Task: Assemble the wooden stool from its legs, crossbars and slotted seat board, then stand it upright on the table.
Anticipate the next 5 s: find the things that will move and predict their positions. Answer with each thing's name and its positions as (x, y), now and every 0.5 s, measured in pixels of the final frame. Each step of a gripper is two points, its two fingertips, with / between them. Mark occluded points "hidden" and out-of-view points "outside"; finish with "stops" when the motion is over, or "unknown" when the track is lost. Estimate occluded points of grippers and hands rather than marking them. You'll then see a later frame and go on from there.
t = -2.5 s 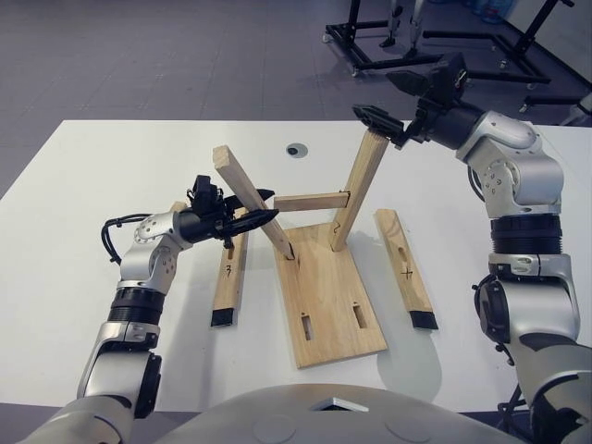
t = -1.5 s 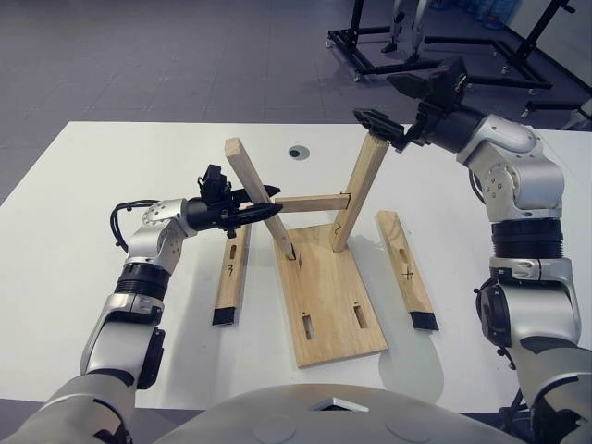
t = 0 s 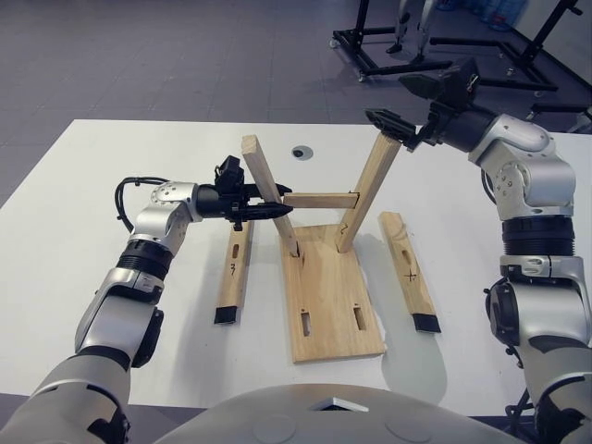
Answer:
slotted wooden seat board: (329, 290) (339, 301) (345, 307) (333, 308) (331, 309) (327, 315) (324, 316) stops
plain wooden leg: (272, 198) (289, 204) (300, 208) (273, 218) (270, 216) (271, 215) (275, 216) (279, 217) (283, 217) stops
wooden leg marked 2: (366, 192) (393, 206) (409, 214) (379, 210) (370, 208) (370, 215) (374, 219) (378, 222) (381, 224) stops
wooden crossbar: (321, 200) (342, 210) (355, 216) (327, 218) (320, 217) (322, 221) (323, 223) (326, 225) (329, 227) (332, 229) (333, 231)
wooden crossbar: hidden hidden hidden hidden (161, 233) (162, 232) (163, 231) (168, 230) (172, 228) stops
left gripper: (294, 208)/(292, 191) (311, 219)/(309, 198) (321, 226)/(319, 202) (296, 234)/(291, 212) (291, 231)/(285, 210) (291, 230)/(287, 211) (294, 232)/(291, 212) (298, 235)/(295, 213) (301, 237)/(299, 215) (303, 239)/(302, 217) (303, 241)/(304, 221)
right gripper: (364, 111)/(399, 79) (352, 68)/(393, 29) (355, 34)/(407, 0) (335, 158)/(379, 97) (319, 209)/(354, 154) (304, 225)/(330, 175) (303, 211)/(340, 159) (297, 206)/(333, 156) (300, 188)/(340, 139) (310, 183)/(348, 131) (303, 204)/(330, 152)

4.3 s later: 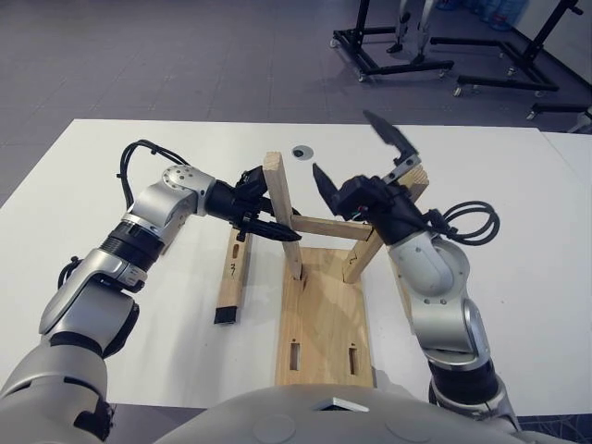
slotted wooden seat board: (324, 317) (323, 317) (323, 317) (319, 313) (311, 303) (306, 298) stops
plain wooden leg: (284, 217) (286, 219) (287, 219) (286, 214) (281, 202) (277, 196) (277, 196) (275, 197) (270, 199) (273, 199) (275, 200)
wooden leg marked 2: (383, 225) (384, 226) (386, 227) (386, 223) (377, 214) (372, 208) (372, 208) (369, 208) (362, 208) (366, 209) (368, 211)
wooden crossbar: (331, 228) (332, 231) (334, 232) (334, 227) (327, 216) (321, 211) (322, 211) (320, 211) (314, 212) (318, 213) (319, 214)
wooden leg marked 3: (235, 264) (235, 264) (236, 263) (235, 263) (228, 266) (223, 267) stops
left gripper: (302, 238)/(301, 216) (303, 241)/(303, 220) (305, 241)/(305, 221) (300, 253)/(300, 230) (277, 260)/(273, 232) (246, 216)/(229, 194) (236, 163)/(209, 151) (262, 140)/(234, 131) (265, 139)/(230, 131) (225, 145)/(179, 142) (245, 137)/(198, 134)
right gripper: (314, 163)/(364, 111) (304, 213)/(326, 161) (346, 149)/(395, 107) (426, 78)/(500, 60) (447, 93)/(512, 87) (432, 134)/(481, 125) (411, 176)/(438, 162) (400, 178)/(423, 160) (389, 185)/(409, 165) (395, 183)/(418, 164) (399, 179)/(420, 159)

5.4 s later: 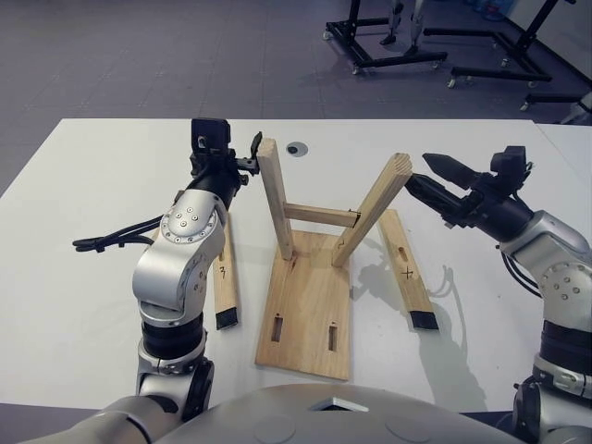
slotted wooden seat board: (307, 302) (304, 302) (305, 297) (303, 286) stops
plain wooden leg: (277, 201) (275, 200) (275, 196) (274, 187) (269, 193) stops
wooden leg marked 2: (370, 212) (369, 213) (367, 206) (363, 197) stops
wooden crossbar: (320, 216) (319, 216) (318, 210) (316, 201) (313, 205) stops
wooden crossbar: (166, 228) (166, 228) (166, 228) hidden hidden hidden (167, 228) (169, 227) (199, 161) (263, 48) (313, 116)
left gripper: (261, 131)/(213, 128) (259, 129)/(210, 125) (261, 125)/(211, 119) (263, 123)/(213, 112) (253, 166)/(210, 155) (217, 198)/(177, 191) (182, 230)/(144, 228) (176, 235)/(147, 234) (201, 179)/(180, 173) (261, 85)/(236, 68) (303, 147)/(285, 130)
right gripper: (402, 176)/(422, 154) (402, 177)/(421, 154) (395, 176)/(417, 154) (385, 176)/(409, 153) (373, 193)/(398, 166) (387, 174)/(420, 156) (401, 155)/(443, 147) (408, 141)/(452, 135) (410, 98)/(449, 96) (393, 39)/(419, 41) (327, 108)/(337, 100)

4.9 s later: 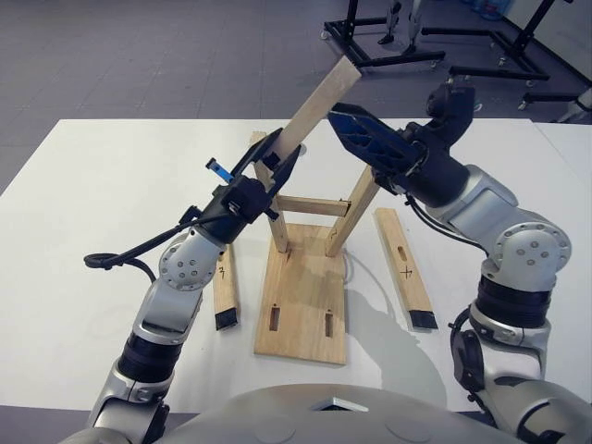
wooden crossbar: (311, 113) (321, 127) (323, 124) (334, 108) (405, 204) (422, 234) (423, 230) (422, 231) (417, 222) (418, 228) (419, 233)
left gripper: (302, 144)/(282, 128) (311, 155)/(294, 138) (312, 154)/(295, 137) (302, 154)/(281, 134) (267, 154)/(238, 138) (245, 155)/(212, 142) (246, 156)/(213, 142) (247, 159)/(215, 146) (243, 160)/(212, 147) stops
right gripper: (327, 113)/(337, 103) (325, 86)/(337, 91) (329, 80)/(339, 87) (348, 60)/(357, 65) (410, 167)/(418, 169) (423, 203)/(434, 203) (425, 200)/(436, 200) (424, 202)/(435, 202) (417, 193)/(428, 192) (420, 199)/(431, 199) (421, 205)/(433, 204)

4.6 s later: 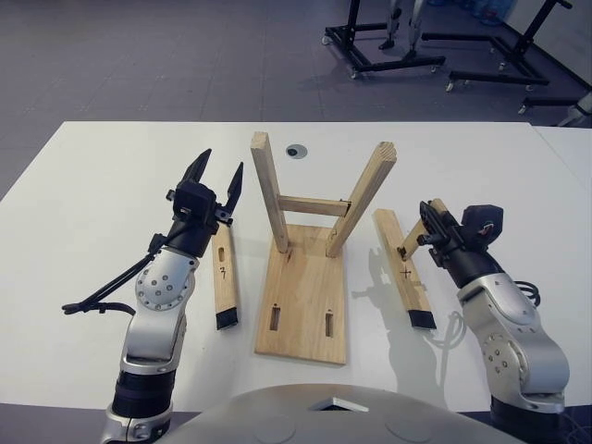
left gripper: (242, 162)/(211, 148) (244, 163)/(212, 149) (252, 167)/(221, 152) (255, 169)/(225, 153) (253, 170)/(224, 155) (251, 174)/(222, 160) (250, 177)/(222, 165) (250, 178)/(223, 167) (253, 181)/(224, 170) (257, 192)/(229, 182) (261, 194)/(234, 182)
right gripper: (421, 202)/(432, 201) (422, 206)/(433, 205) (423, 204)/(434, 203) (420, 203)/(431, 203) (419, 191)/(434, 190) (425, 156)/(452, 156) (430, 116)/(466, 116) (420, 140)/(455, 139) (442, 212)/(474, 215) (414, 251)/(447, 250) (390, 265)/(430, 262)

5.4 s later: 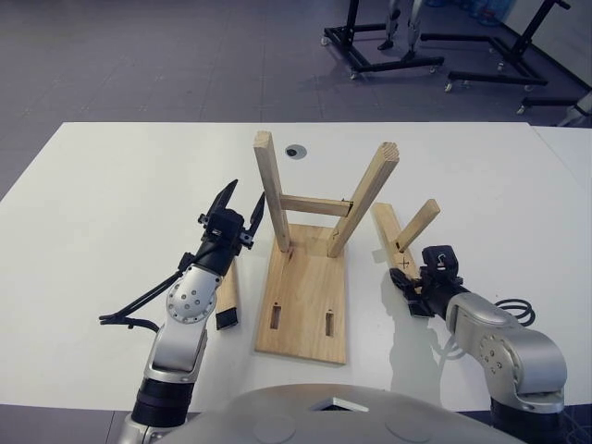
wooden crossbar: (417, 225) (434, 217) (546, 46) (401, 141) (388, 160) (375, 179) (363, 195) (330, 149) (302, 185) (307, 254) (324, 279)
wooden leg marked 4: (401, 259) (415, 248) (459, 65) (290, 159) (283, 174) (277, 189) (271, 201) (252, 184) (226, 205) (240, 251) (256, 270)
left gripper: (265, 191)/(238, 179) (256, 176)/(227, 167) (255, 153)/(241, 137) (289, 198)/(286, 170) (290, 195)/(289, 171) (291, 193)/(292, 172) (290, 191)/(292, 172) (260, 169)/(263, 154) (238, 196)/(241, 175) (258, 252)/(259, 225) (274, 274)/(276, 245)
right gripper: (390, 269)/(421, 267) (407, 262)/(434, 260) (436, 112)/(460, 118) (315, 231)/(331, 202) (306, 242)/(321, 212) (296, 254)/(311, 223) (287, 263)/(302, 231) (311, 249)/(317, 216) (359, 225)/(364, 198) (376, 209)/(381, 185) (377, 206)/(383, 184)

